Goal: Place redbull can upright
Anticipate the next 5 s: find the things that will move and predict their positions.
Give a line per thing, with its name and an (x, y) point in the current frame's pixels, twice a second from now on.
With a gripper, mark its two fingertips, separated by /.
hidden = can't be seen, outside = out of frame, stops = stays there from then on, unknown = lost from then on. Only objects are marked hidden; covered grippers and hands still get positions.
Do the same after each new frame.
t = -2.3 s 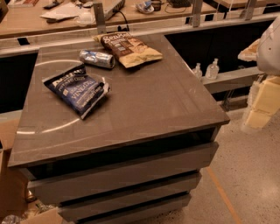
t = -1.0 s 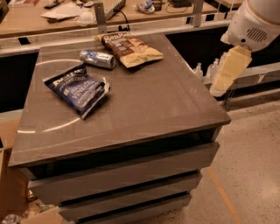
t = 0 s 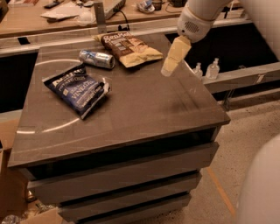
blue Kettle chip bag: (77, 90) (77, 90) (77, 90) (77, 90) (77, 90) (77, 90) (77, 90) (77, 90) (77, 90) (75, 87) (74, 85)
robot gripper: (165, 74)/(168, 69) (150, 69)/(153, 65) (134, 65)/(138, 61) (127, 62)/(131, 58) (114, 57)/(119, 54) (95, 54)/(101, 51) (80, 55)/(88, 51) (74, 60)/(85, 54) (73, 65)/(85, 57) (79, 68)/(89, 57) (81, 70)/(89, 58)

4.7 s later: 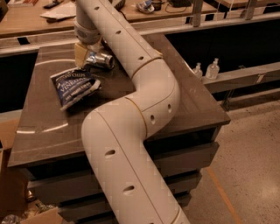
silver and blue Red Bull can: (97, 59) (93, 62) (91, 63) (91, 64) (91, 65) (91, 66) (92, 65) (91, 64) (91, 63) (89, 63) (87, 58)
blue Kettle chip bag: (74, 86) (73, 84) (73, 84) (74, 85) (73, 89) (72, 93) (71, 95) (70, 89) (68, 82) (64, 82) (63, 81)
robot gripper: (80, 70)/(90, 57) (82, 70)/(89, 59) (82, 70)/(88, 59) (80, 70)/(88, 59) (76, 71)/(89, 57) (72, 73)/(91, 55) (71, 73)/(91, 55) (75, 73)/(90, 58) (80, 72)/(88, 60) (79, 71)/(86, 60) (78, 64)/(84, 55)

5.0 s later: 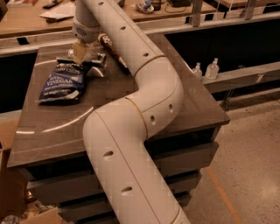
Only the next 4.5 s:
silver and blue Red Bull can: (87, 58) (91, 44) (95, 26) (103, 10) (112, 7) (117, 9) (116, 14) (105, 11) (94, 7) (86, 4)
blue Kettle chip bag: (63, 81) (70, 71) (74, 50) (75, 30) (78, 22) (84, 21) (91, 29) (79, 29) (67, 30) (59, 30)
robot gripper: (78, 64)/(84, 55) (80, 50)/(86, 40) (83, 28)/(87, 18) (89, 7)/(93, 2) (99, 2)/(103, 0) (105, 3)/(108, 0) (101, 10)/(106, 1) (88, 6)/(94, 1) (75, 2)/(83, 0) (67, 0)/(75, 0)

